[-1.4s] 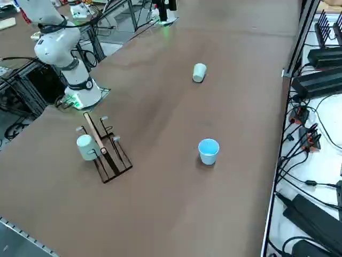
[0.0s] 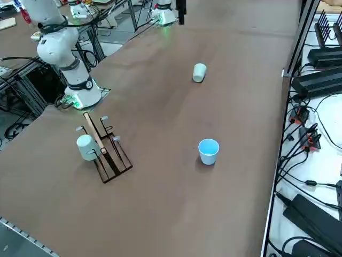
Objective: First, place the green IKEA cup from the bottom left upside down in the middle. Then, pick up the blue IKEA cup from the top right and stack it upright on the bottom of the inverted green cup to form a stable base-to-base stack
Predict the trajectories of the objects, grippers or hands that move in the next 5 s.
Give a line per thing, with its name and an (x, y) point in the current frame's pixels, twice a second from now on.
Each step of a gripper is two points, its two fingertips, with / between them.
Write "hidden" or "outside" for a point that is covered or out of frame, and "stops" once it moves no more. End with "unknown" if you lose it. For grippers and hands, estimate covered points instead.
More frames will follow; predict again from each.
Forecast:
gripper: (182, 24)/(184, 15) (195, 31)/(188, 23) (206, 43)/(192, 36) (212, 50)/(196, 45) (212, 54)/(196, 50) (209, 63)/(193, 59) (209, 65)/(194, 62) (210, 66)/(195, 64) (210, 70)/(194, 69) (208, 71)/(192, 70) (206, 73)/(191, 72)

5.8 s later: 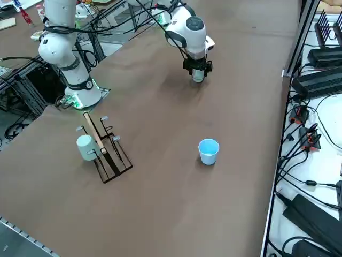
pale green cup: (199, 73) (199, 73) (199, 73) (199, 71) (200, 69) (201, 67) (201, 67) (200, 67) (195, 69) (189, 72) (184, 75)
gripper: (206, 76)/(191, 74) (206, 77)/(191, 75) (206, 78)/(191, 76) (205, 78)/(192, 77) (205, 77)/(192, 75) (208, 70)/(195, 70) (209, 71)/(195, 71) (208, 74)/(192, 72) (196, 74)/(180, 68) (191, 69)/(175, 65) (192, 76)/(176, 73)

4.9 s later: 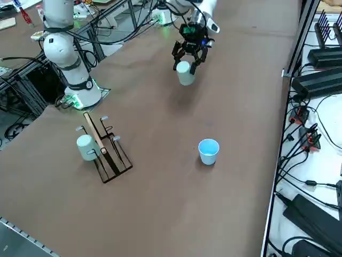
pale green cup: (185, 73) (183, 81) (176, 86) (171, 91) (172, 98) (173, 104) (174, 106) (175, 107) (177, 107) stops
gripper: (192, 74)/(176, 70) (191, 83)/(176, 79) (176, 88)/(167, 83) (168, 92)/(162, 85) (169, 103)/(164, 95) (171, 108)/(166, 99) (171, 109)/(167, 100) (173, 110)/(167, 100) (181, 107)/(175, 97) (194, 91)/(186, 82) (195, 82)/(187, 72)

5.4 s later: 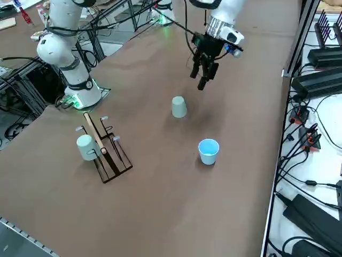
blue cup: (208, 152) (208, 152) (208, 152) (208, 152) (208, 152) (211, 152) (213, 152) (212, 130) (209, 101) (205, 77) (194, 72)
gripper: (200, 89)/(193, 77) (207, 106)/(199, 92) (214, 125)/(203, 110) (212, 143)/(201, 128) (212, 147)/(203, 135) (210, 146)/(205, 140) (208, 143)/(208, 143) (211, 130)/(210, 130) (207, 91)/(207, 90) (199, 62)/(199, 62) (191, 59)/(191, 59)

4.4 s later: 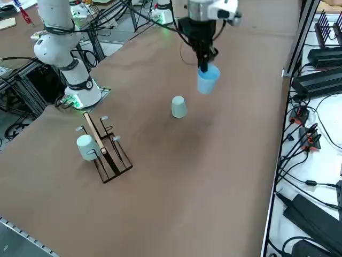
blue cup: (207, 79) (197, 73) (189, 74) (184, 82) (180, 84) (178, 85) (178, 87) (178, 88) stops
gripper: (202, 68)/(202, 68) (193, 57)/(193, 56) (183, 68)/(183, 67) (181, 75)/(181, 75) (177, 77)/(177, 77) (176, 78)/(176, 78) (175, 79)/(175, 79) (175, 80)/(175, 80) (176, 82)/(176, 82) stops

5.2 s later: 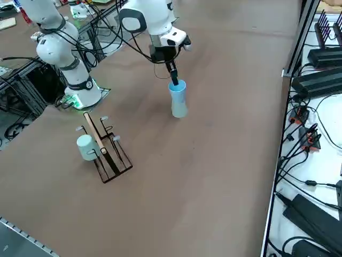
gripper: (175, 83)/(175, 83) (175, 84)/(175, 83) (175, 85)/(175, 83) (176, 88)/(173, 81) (176, 88)/(172, 77) (176, 86)/(172, 75) (177, 83)/(172, 72) (181, 66)/(176, 56) (181, 41)/(178, 30) (178, 29)/(178, 17) (174, 24)/(179, 12)

